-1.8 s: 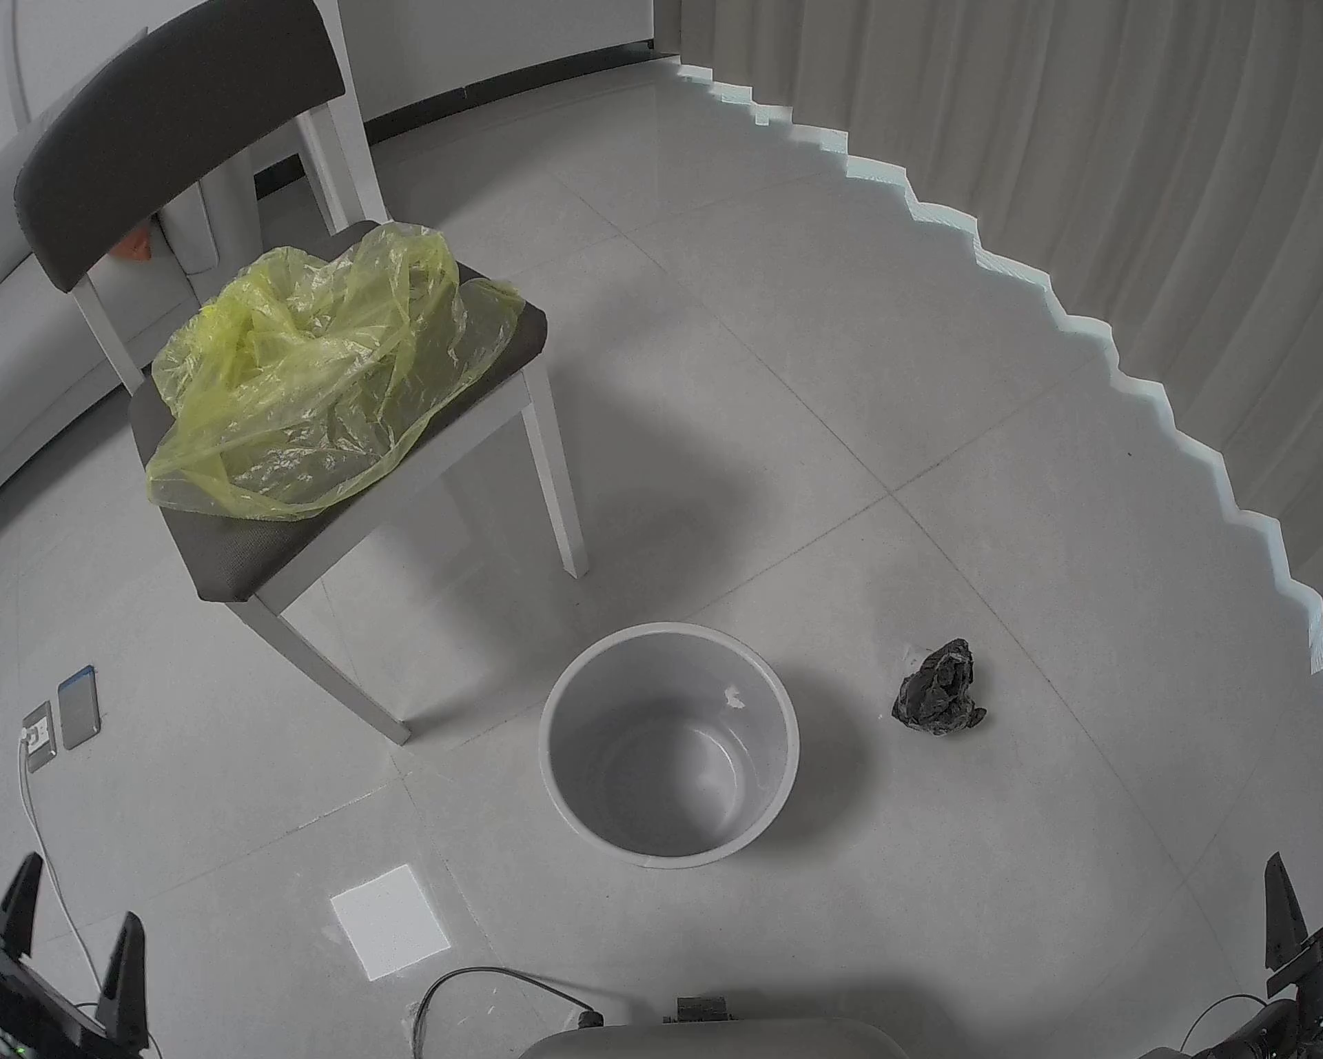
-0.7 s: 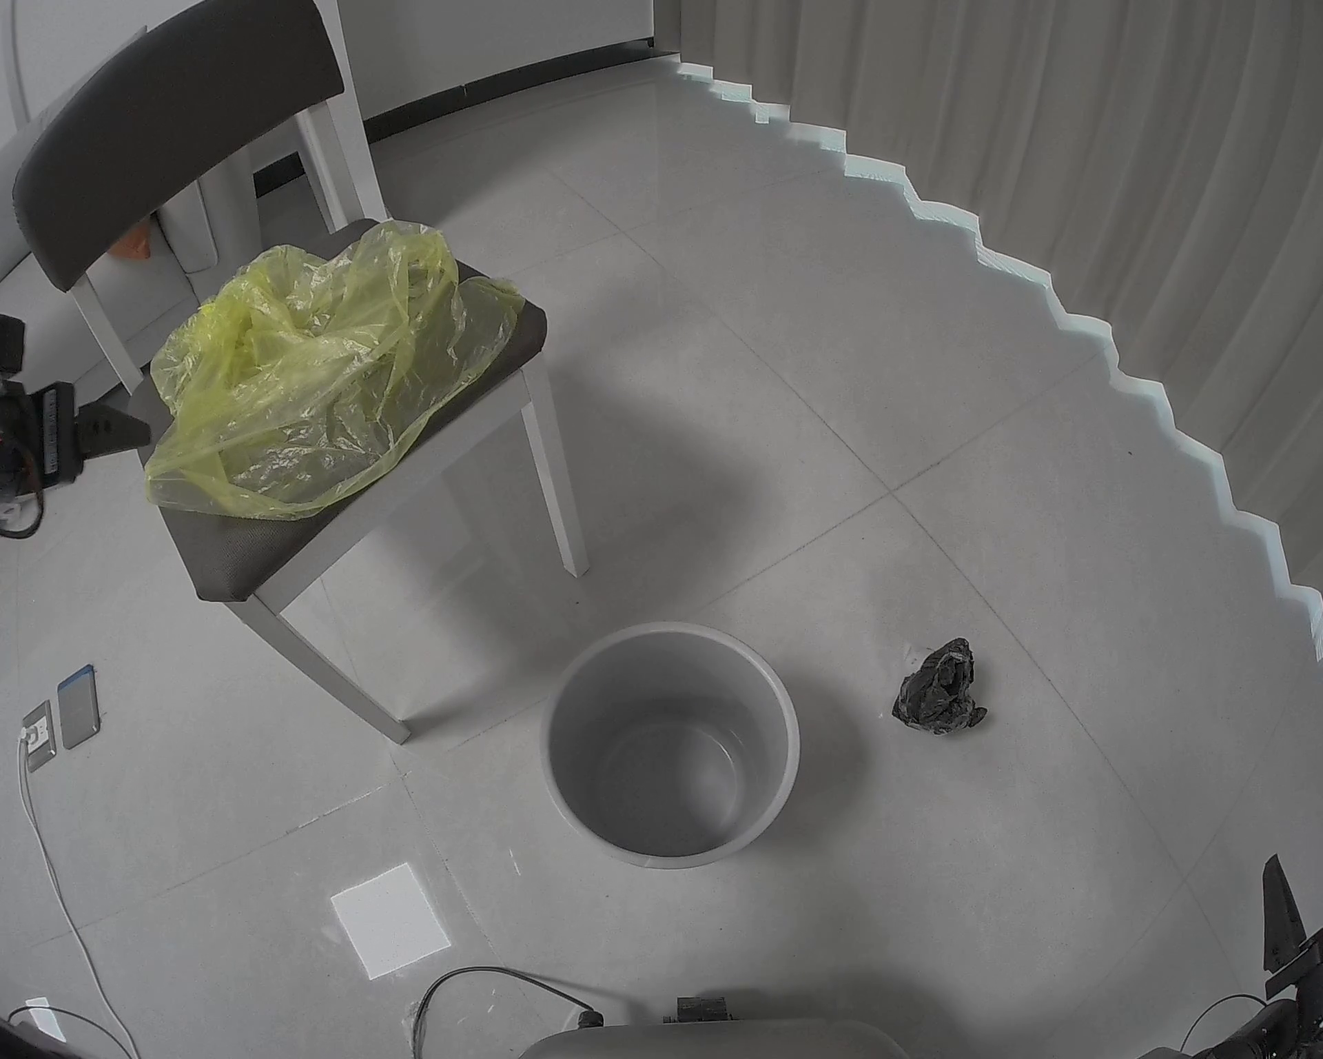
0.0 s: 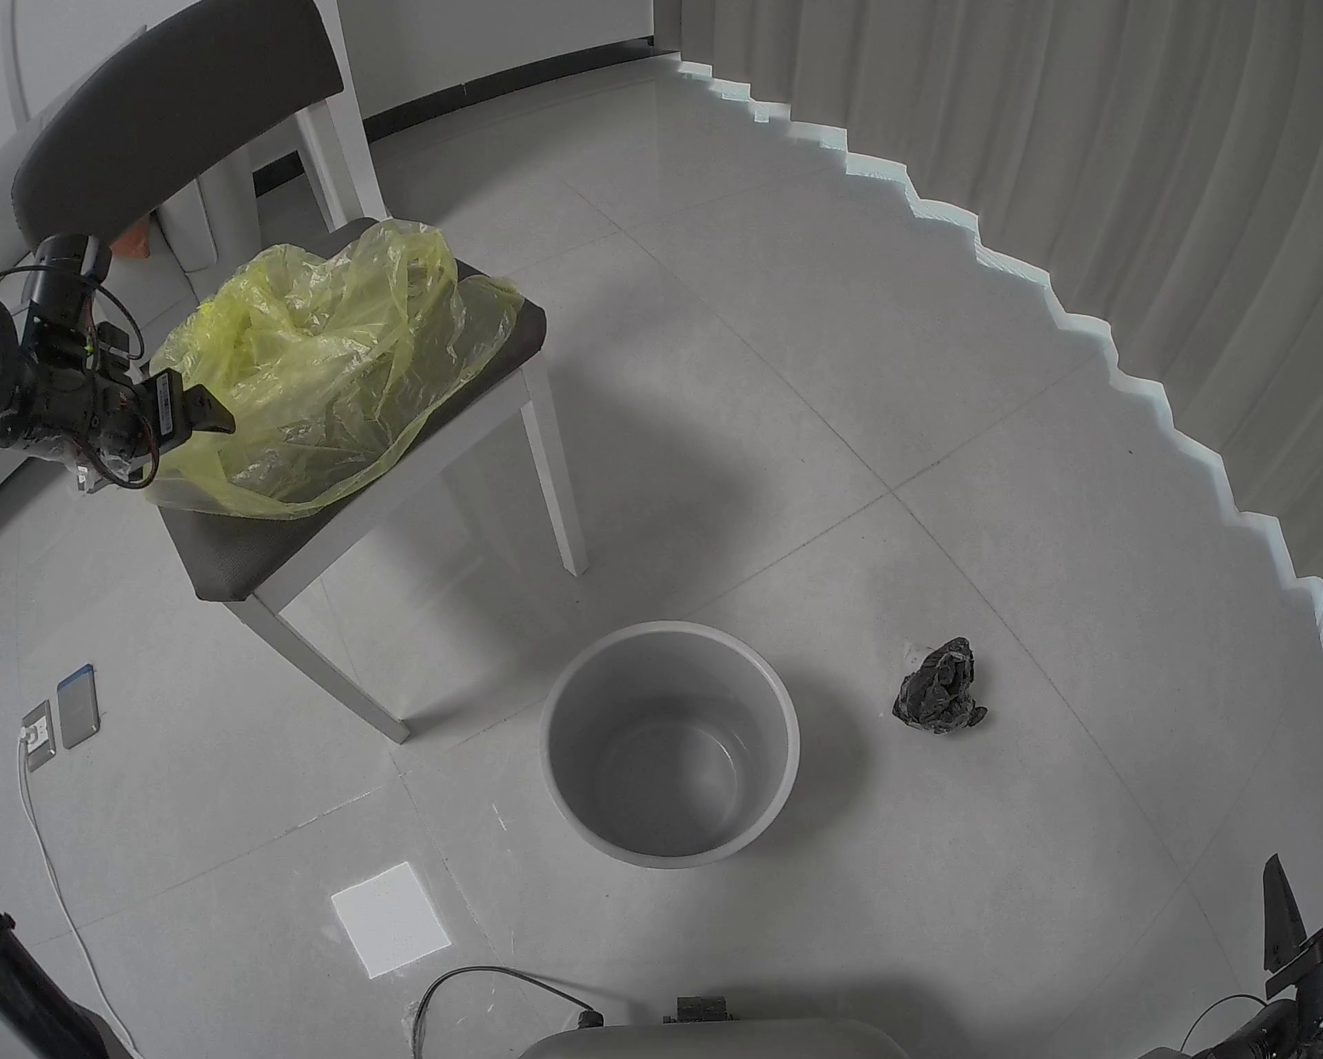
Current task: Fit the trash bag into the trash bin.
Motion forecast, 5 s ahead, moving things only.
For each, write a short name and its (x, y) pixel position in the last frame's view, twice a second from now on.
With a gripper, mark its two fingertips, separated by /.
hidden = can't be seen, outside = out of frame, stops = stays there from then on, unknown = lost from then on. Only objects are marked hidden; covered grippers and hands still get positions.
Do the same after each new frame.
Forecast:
yellow plastic trash bag: (325, 372) (327, 372) (327, 372) (327, 372) (327, 370) (326, 367) (325, 365) (330, 365) (323, 339) (301, 335) (319, 440)
robot's left gripper: (141, 473)/(225, 433) (157, 474)/(239, 437) (147, 515)/(232, 478) (149, 493)/(232, 455) (137, 493)/(216, 453) (179, 473)/(184, 471) (172, 452)/(177, 450) (190, 430)/(195, 429) (210, 371)/(215, 370) (223, 277)/(228, 276) (198, 373)/(201, 374)
robot's right gripper: (1278, 851)/outside (1278, 851)/outside (1278, 851)/outside (1278, 851)/outside (1278, 851)/outside (1277, 851)/outside (1277, 851)/outside outside (1277, 550)/(1320, 540) (1035, 551)/(1106, 539) (1006, 491)/(1079, 503)

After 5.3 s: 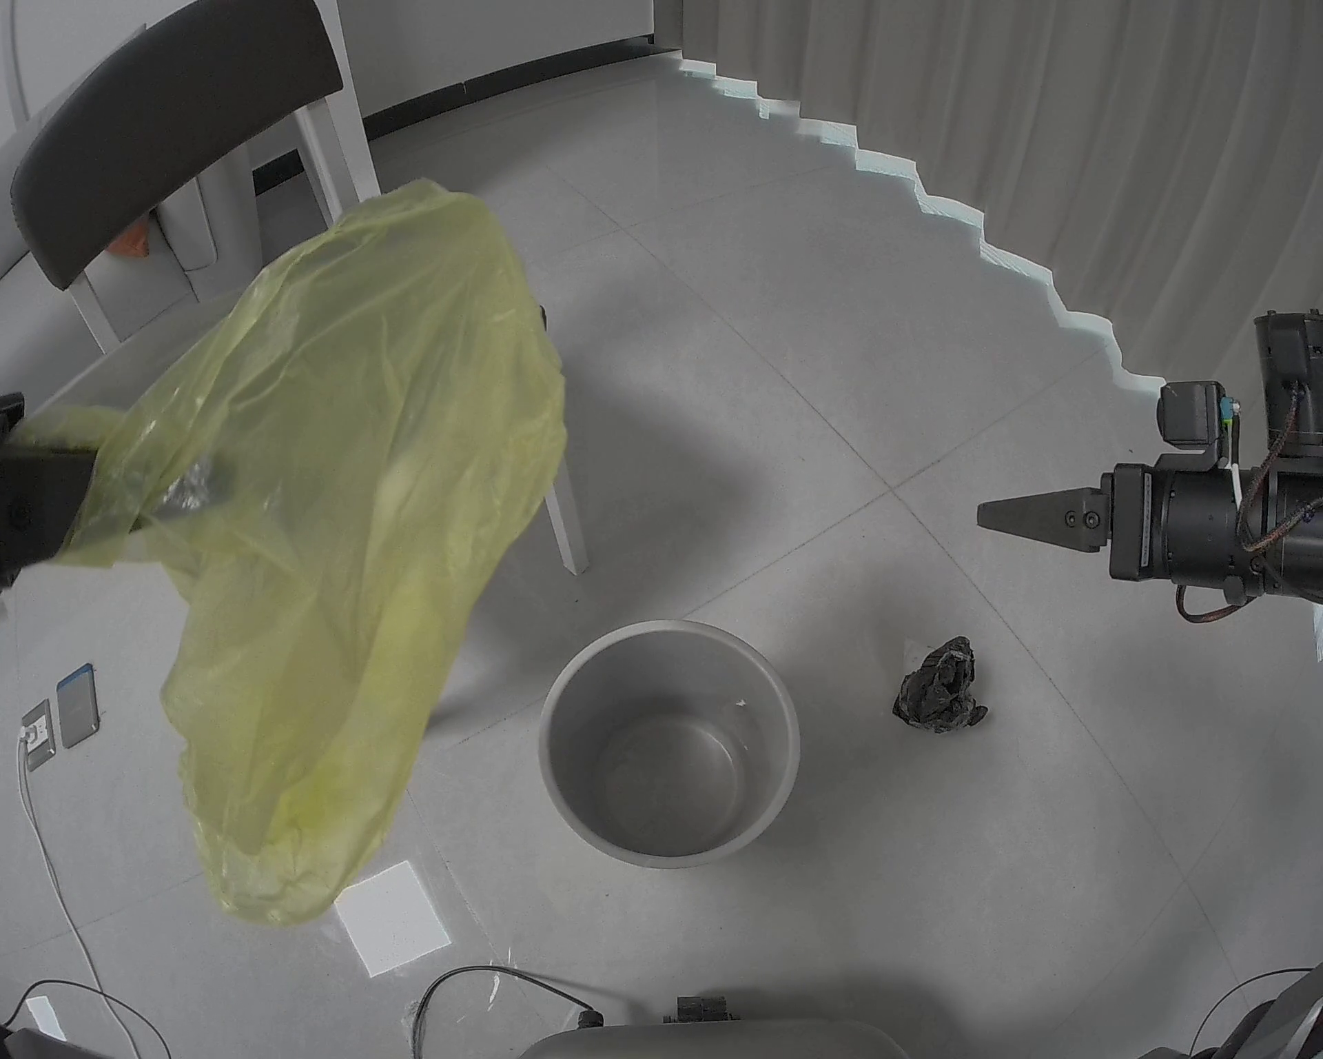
yellow plastic trash bag: (337, 519) (392, 559) (431, 593) (456, 627) (470, 608) (471, 556) (447, 541) (450, 610) (445, 669) (496, 649) (517, 612)
robot's left gripper: (193, 507)/(194, 512) (179, 572)/(176, 580) (157, 670)/(150, 683) (158, 710)/(152, 724) (213, 565)/(210, 571) (202, 556)/(198, 561) (170, 580)/(164, 587) (176, 635)/(170, 645) (169, 623)/(162, 633) (165, 593)/(158, 601) (166, 497)/(160, 500)
robot's right gripper: (990, 497)/(1065, 509) (971, 409)/(1049, 462) (874, 342)/(963, 437) (807, 393)/(911, 488) (916, 475)/(1007, 572) (951, 531)/(1033, 609) (934, 275)/(1004, 407) (772, 367)/(868, 466) (797, 505)/(901, 582) (822, 618)/(926, 679) (913, 669)/(994, 708)

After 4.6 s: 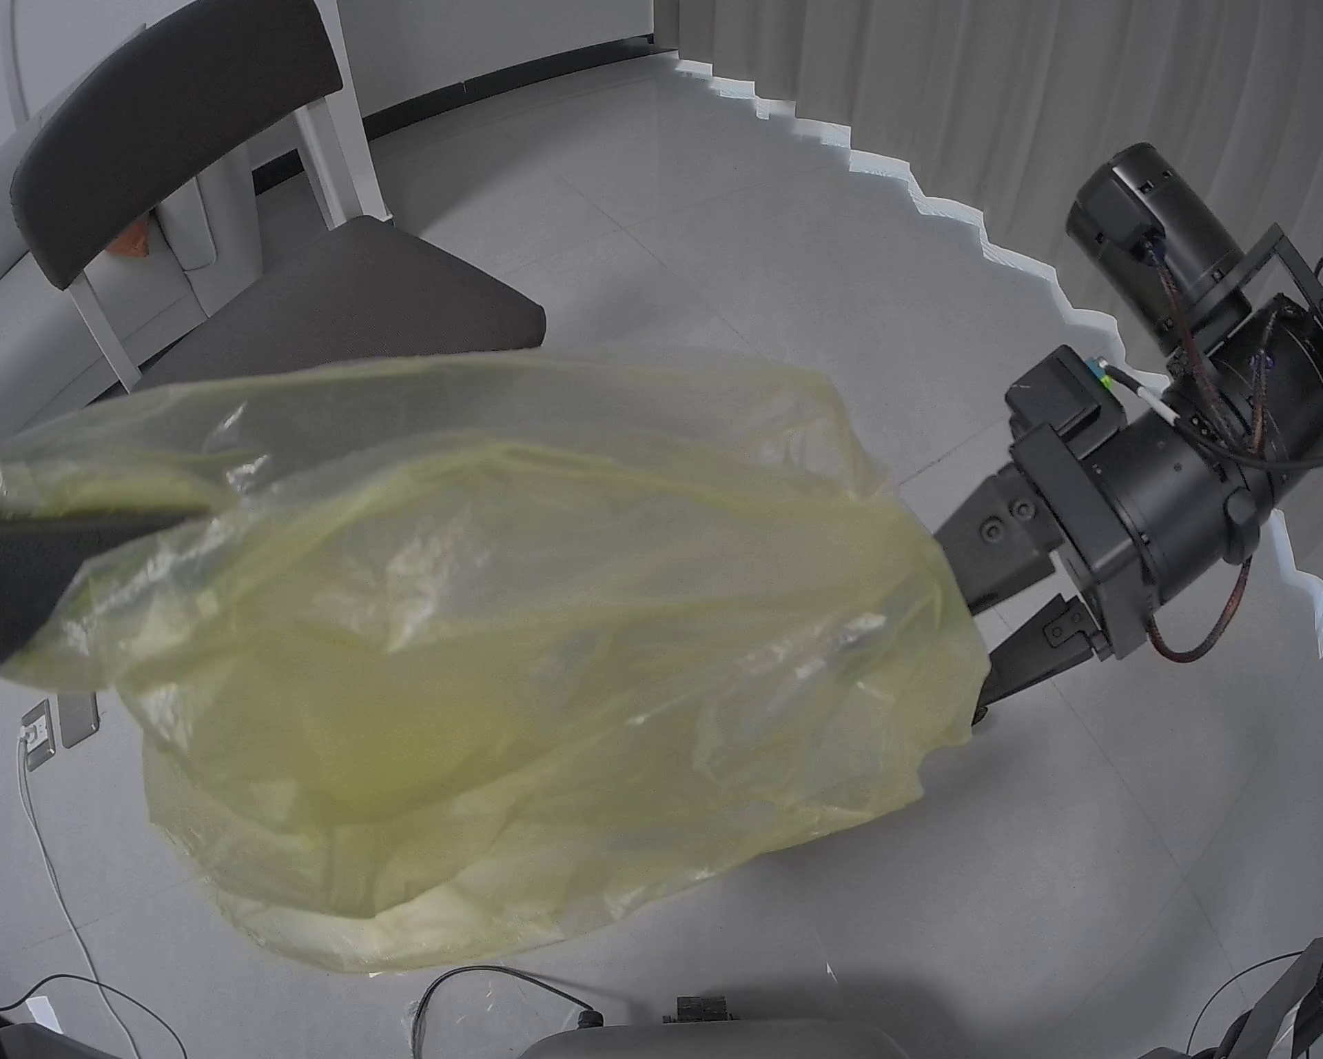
yellow plastic trash bag: (509, 641) (519, 605) (524, 618) (532, 636) (523, 608) (509, 570) (488, 526) (488, 523) (506, 555) (533, 604) (550, 634)
robot's left gripper: (170, 584)/(164, 592) (166, 481)/(160, 483) (179, 462)/(175, 464) (194, 437)/(191, 437) (205, 384)/(201, 382) (221, 308)/(218, 302) (229, 269)/(226, 261) (247, 279)/(245, 272) (257, 288)/(255, 281) (296, 382)/(296, 378) (354, 535)/(357, 535)
robot's right gripper: (844, 633)/(943, 690) (908, 700)/(991, 728) (896, 788)/(979, 797) (885, 815)/(972, 817) (832, 838)/(926, 830) (775, 779)/(865, 780) (736, 720)/(828, 724) (724, 695)/(816, 702) (776, 710)/(781, 710) (806, 737)/(811, 737) (828, 738)/(832, 737)

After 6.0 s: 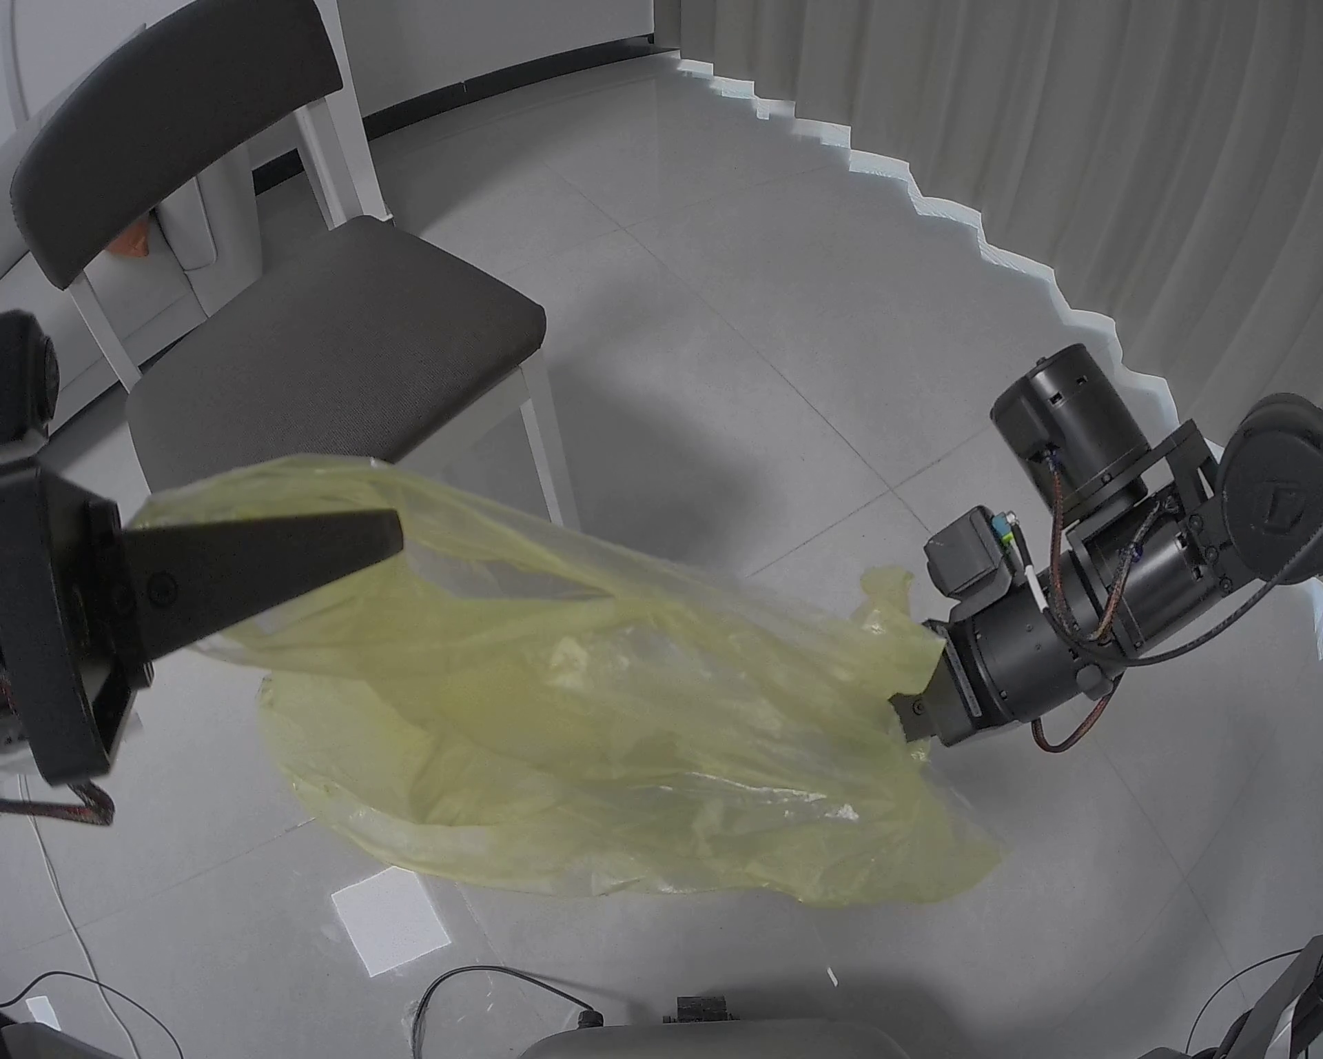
yellow plastic trash bag: (583, 695) (575, 696) (571, 704) (577, 717) (604, 722) (642, 729) (679, 736) (712, 758) (706, 789) (691, 805) (687, 784)
robot's left gripper: (360, 558)/(365, 559) (338, 537)/(342, 537) (306, 535)/(309, 535) (316, 563)/(320, 564) (345, 591)/(350, 592) (365, 630)/(373, 631) (437, 598)/(446, 597) (534, 639)/(541, 638) (536, 681)/(543, 679) (493, 745)/(499, 743) (559, 643)/(565, 641)
robot's right gripper: (837, 737)/(842, 736) (836, 723)/(840, 724) (844, 730)/(848, 731) (846, 742)/(850, 742) (850, 737)/(853, 738) (873, 724)/(876, 725) (905, 766)/(909, 766) (912, 774)/(916, 773) (892, 801)/(896, 800) (843, 813)/(848, 812) (861, 755)/(865, 754)

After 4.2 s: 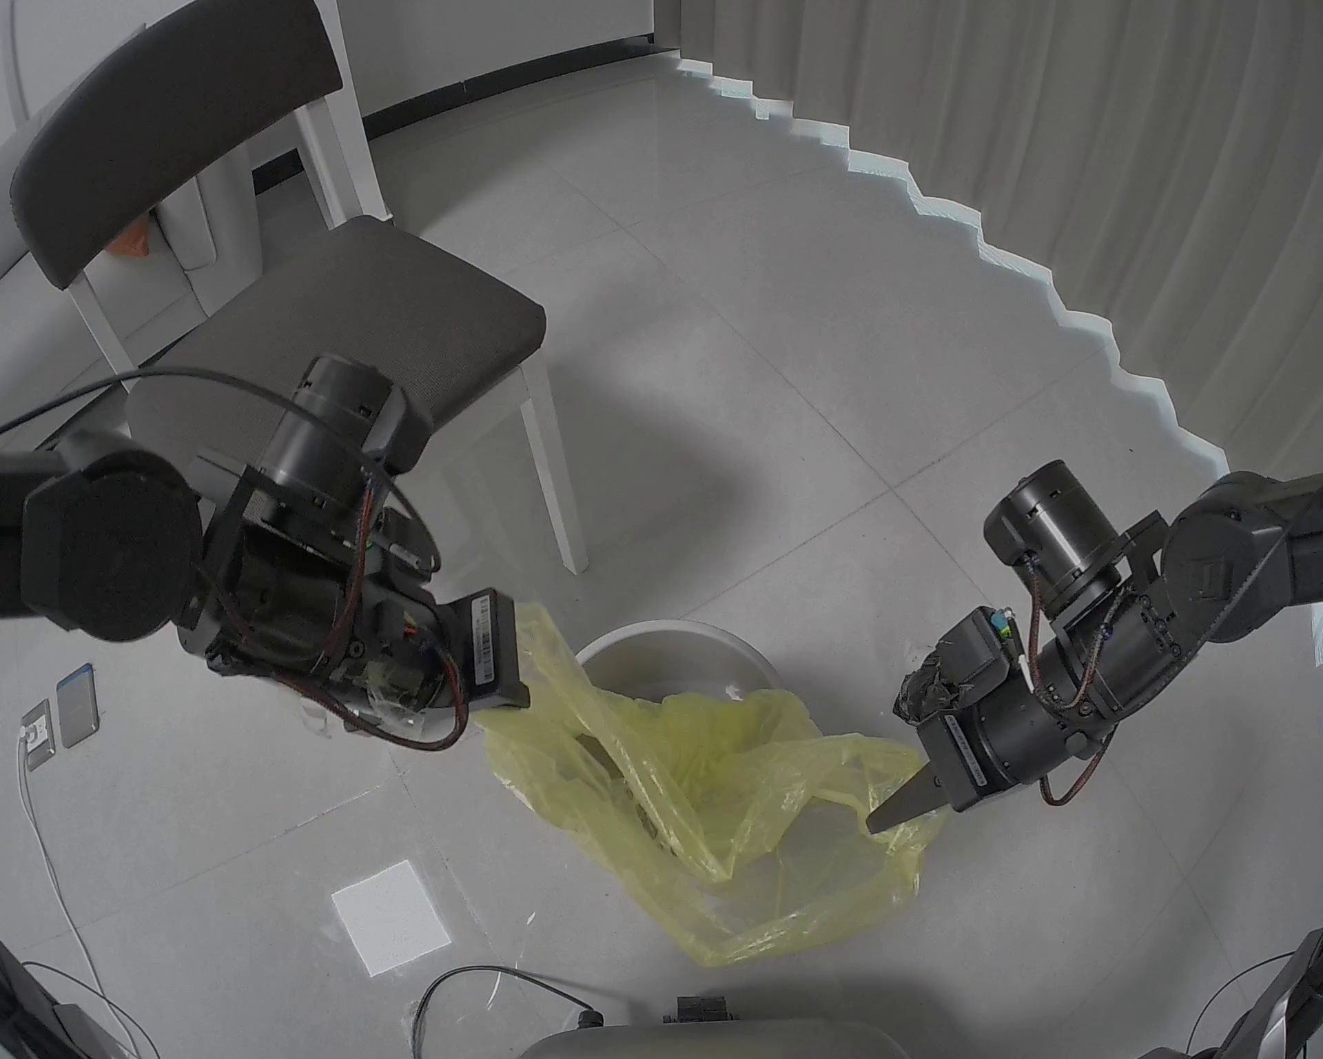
yellow plastic trash bag: (695, 800) (688, 809) (685, 767) (682, 752) (677, 752) (671, 750) (665, 749) (670, 753) (677, 759) (684, 765) (687, 772)
robot's left gripper: (512, 712)/(519, 710) (512, 711)/(518, 709) (548, 637)/(554, 635) (552, 630)/(557, 629) (557, 666)/(562, 667) (543, 647)/(547, 647) (532, 647)/(537, 647) (577, 636)/(581, 636) (524, 660)/(528, 660) (515, 695)/(519, 695) (518, 684)/(522, 684)
robot's right gripper: (876, 811)/(880, 810) (841, 777)/(845, 777) (855, 726)/(859, 725) (825, 708)/(829, 707) (809, 738)/(813, 736) (844, 718)/(848, 716) (789, 692)/(793, 690) (839, 703)/(842, 702) (825, 692)/(828, 691) (845, 740)/(848, 738) (841, 727)/(844, 725)

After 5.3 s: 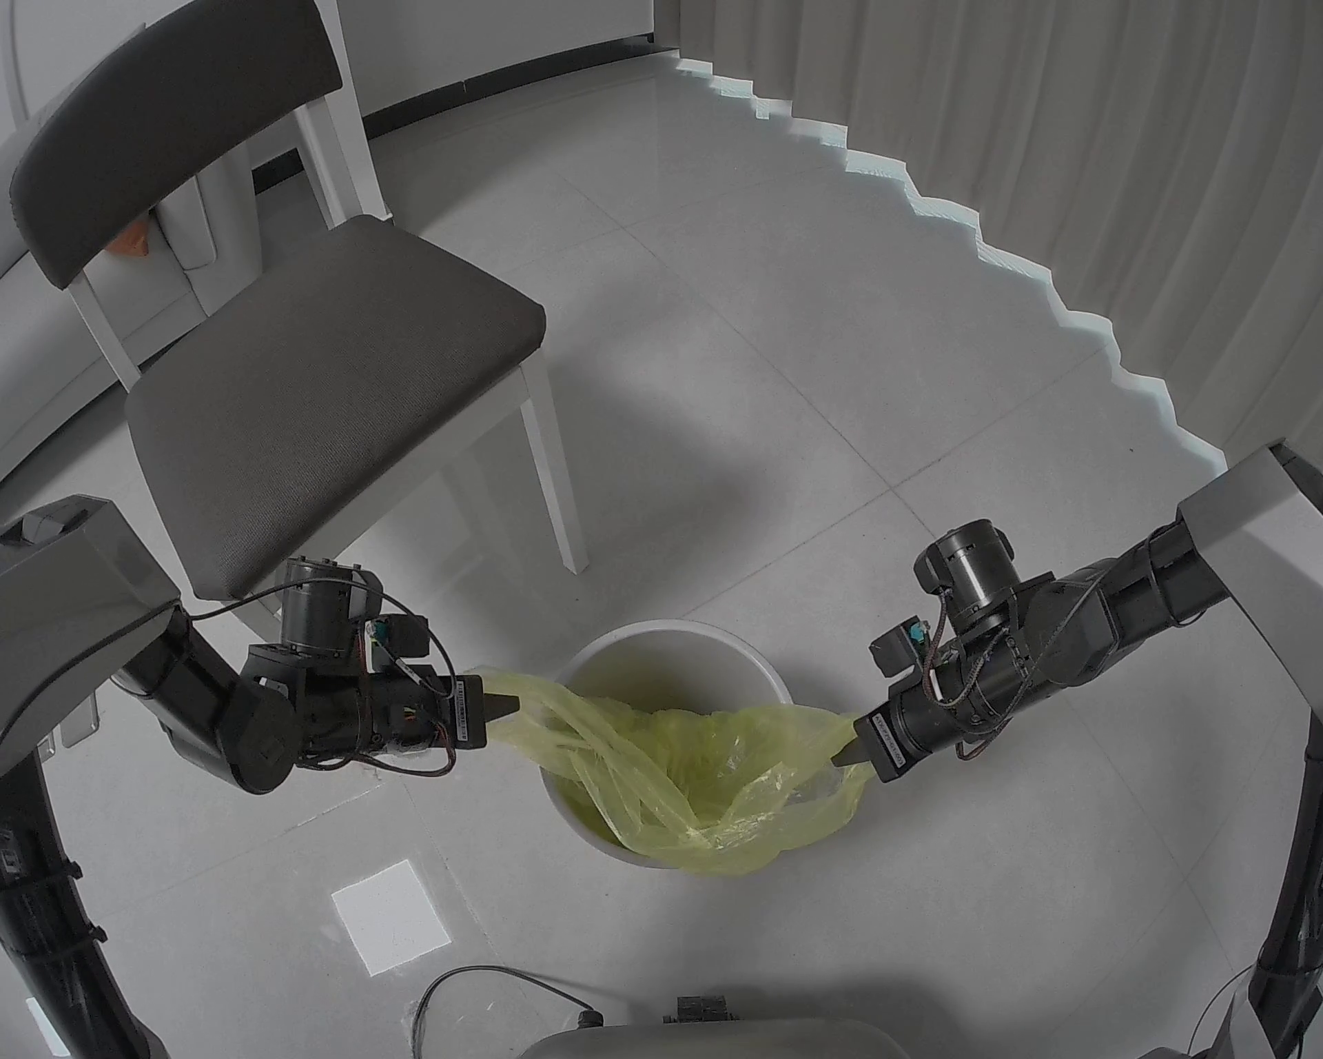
yellow plastic trash bag: (688, 776) (685, 791) (679, 776) (675, 766) (671, 761) stops
robot's left gripper: (504, 707)/(518, 708) (474, 712)/(554, 716) (497, 745)/(580, 755) (500, 761)/(584, 772) (530, 765)/(614, 777) (542, 770)/(628, 783) (543, 772)/(628, 789) (581, 773)/(585, 774) (616, 777)/(621, 778) (611, 781)/(615, 782) (605, 776)/(610, 777)
robot's right gripper: (842, 748)/(845, 746) (810, 760)/(874, 722) (815, 756)/(883, 715) (818, 763)/(885, 715) (821, 766)/(889, 716) (832, 759)/(900, 711) (839, 751)/(906, 703) (835, 750)/(906, 697) (822, 753)/(913, 699) (781, 749)/(879, 689) (848, 787)/(918, 701)

